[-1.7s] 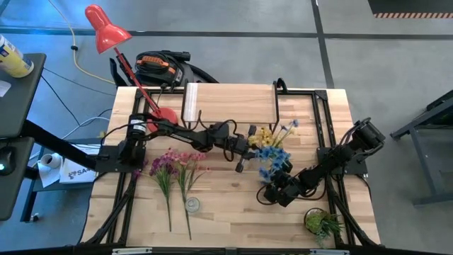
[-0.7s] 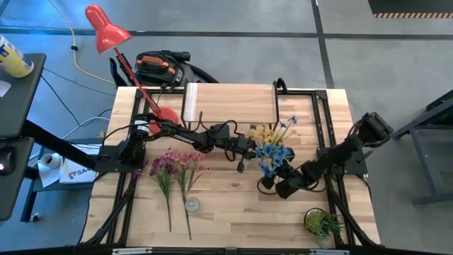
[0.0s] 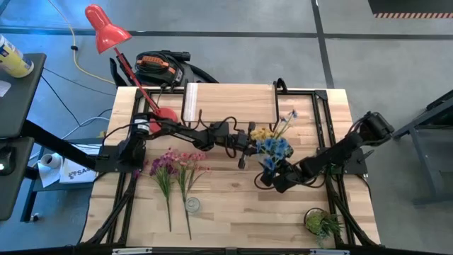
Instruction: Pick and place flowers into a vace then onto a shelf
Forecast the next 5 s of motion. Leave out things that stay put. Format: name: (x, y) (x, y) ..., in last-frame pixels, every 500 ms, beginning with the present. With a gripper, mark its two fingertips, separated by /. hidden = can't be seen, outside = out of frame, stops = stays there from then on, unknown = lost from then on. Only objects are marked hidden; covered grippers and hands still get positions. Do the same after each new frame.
yellow flower bunch: (263, 137) (263, 133) (262, 128) (263, 127) (263, 127) (264, 128) (265, 129) (268, 132) (272, 135) (274, 139) (274, 142)
blue flower bunch: (274, 145) (274, 137) (275, 128) (275, 129) (275, 132) (274, 134) (272, 136) (273, 140) (277, 144) (279, 147) (281, 151)
clear glass vase: (263, 155) (263, 151) (263, 147) hidden hidden hidden hidden hidden hidden (268, 158) (270, 162)
robot's left gripper: (269, 149)/(269, 151) (269, 144)/(269, 146) (269, 137)/(268, 140) (268, 139)/(268, 142) (268, 138)/(268, 142) (268, 137)/(268, 140) (266, 142)/(267, 145) (266, 145)/(266, 149) (264, 145)/(265, 153) (259, 148)/(260, 156) (259, 141)/(261, 148)
robot's right gripper: (259, 162)/(266, 153) (262, 157)/(270, 148) (256, 154)/(267, 142) (252, 149)/(263, 138) (252, 146)/(263, 135) (255, 146)/(263, 138) (258, 150)/(266, 142) (258, 152)/(266, 144) (261, 155)/(269, 147) (262, 159)/(270, 150) (263, 167)/(270, 158)

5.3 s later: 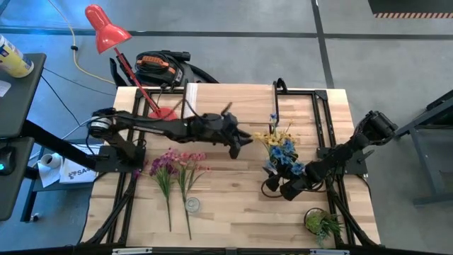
yellow flower bunch: (274, 143) (273, 144) (270, 148) (267, 152) (265, 154) stops
blue flower bunch: (282, 152) (281, 152) (279, 157) (277, 160) (277, 162) (276, 164) stops
clear glass vase: (270, 164) (270, 164) (268, 168) (267, 171) (266, 173) stops
robot's left gripper: (250, 135)/(252, 140) (241, 135)/(243, 139) (242, 149)/(242, 155) (243, 154)/(242, 160) (231, 144)/(233, 150) (226, 150)/(229, 155) (216, 163)/(219, 169) (217, 164)/(220, 169) (227, 152)/(230, 156) (228, 157)/(231, 161) (226, 168)/(228, 173)
robot's right gripper: (263, 168)/(270, 159) (261, 167)/(268, 158) (258, 172)/(264, 162) (257, 176)/(263, 164) (259, 178)/(264, 166) (263, 183)/(267, 170) (277, 194)/(279, 180) (278, 195)/(280, 182) (278, 198)/(282, 186) (274, 199)/(278, 187) (271, 203)/(275, 191)

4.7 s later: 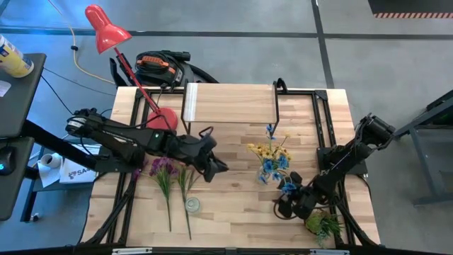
clear glass vase: (193, 205) (193, 205) (193, 205) hidden (193, 205) (194, 205) (195, 203) (199, 200) (209, 193) (219, 190) (219, 190)
robot's left gripper: (227, 164)/(229, 168) (223, 178)/(224, 183) (216, 197)/(216, 202) (209, 189)/(212, 193) (181, 213)/(184, 219) (179, 211)/(187, 223) (182, 212)/(192, 225) (194, 195)/(205, 208) (193, 185)/(204, 196) (191, 190)/(202, 202) (156, 205)/(172, 208)
robot's right gripper: (272, 201)/(277, 189) (269, 204)/(273, 193) (270, 207)/(273, 195) (268, 203)/(271, 190) (264, 195)/(269, 183) (271, 197)/(275, 185) (275, 202)/(279, 190) stops

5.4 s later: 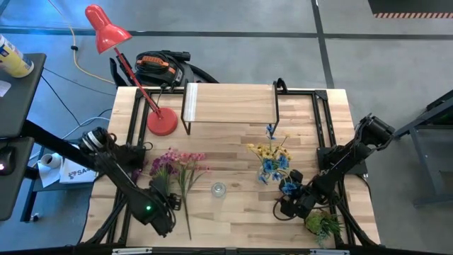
purple flower bunch: (163, 183) (163, 183) (168, 179) (183, 171) (202, 161) (222, 152) (226, 153) (227, 156) (223, 156) (219, 156) (218, 159)
robot's left gripper: (157, 193)/(173, 196) (160, 195)/(174, 197) (168, 189)/(173, 190) (174, 183)/(175, 183) (189, 160)/(191, 160) (223, 165)/(225, 166) (235, 166)/(236, 168) (229, 169)/(230, 171) (221, 168)/(222, 169) (219, 169)/(220, 172) (216, 168)/(222, 177)
robot's right gripper: (275, 199)/(279, 187) (275, 199)/(279, 187) (273, 196)/(277, 184) (272, 196)/(277, 184) (272, 195)/(277, 183) (273, 194)/(277, 182) (273, 195)/(278, 183) (273, 195)/(278, 183) (273, 198)/(278, 186) (275, 214)/(274, 200) (271, 210)/(271, 196)

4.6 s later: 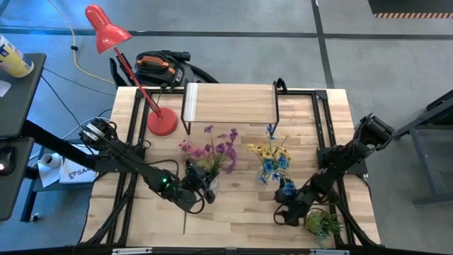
pink flower bunch: (192, 177) (192, 177) (192, 177) (192, 177) (191, 176) (189, 173) (185, 171) (186, 152) (186, 131) (199, 141) (212, 159)
robot's left gripper: (217, 169)/(220, 172) (216, 169)/(222, 178) (205, 171)/(212, 183) (178, 186)/(189, 192) (182, 187)/(194, 191) (182, 181)/(188, 183) (181, 181)/(182, 181) (181, 168)/(182, 168) (187, 146)/(188, 146) (195, 161)/(196, 162) (214, 160)/(215, 162)
robot's right gripper: (275, 215)/(273, 201) (271, 209)/(271, 195) (271, 207)/(271, 193) (270, 202)/(271, 188) (268, 200)/(271, 187) stops

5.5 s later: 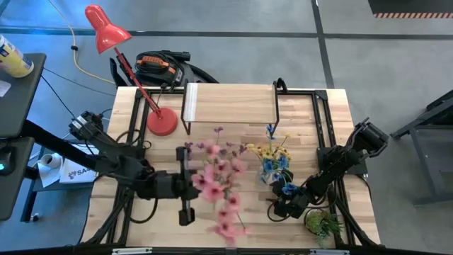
purple flower bunch: (216, 159) (216, 159) (216, 159) (216, 159) (216, 159) (216, 159) (217, 158) (222, 156) stops
pink flower bunch: (219, 188) (183, 206) (178, 198) (186, 190) (194, 181) (204, 173) (218, 167) (224, 168) (229, 170) (225, 169) (222, 169)
robot's left gripper: (220, 179)/(220, 182) (204, 196)/(204, 199) (200, 190)/(200, 192) (205, 179)/(205, 181) (206, 179)/(205, 180) (214, 176)/(213, 178) (220, 175)/(219, 177) (222, 178)/(222, 180) (223, 181)/(222, 183) (222, 181)/(221, 185) (222, 178)/(222, 181)

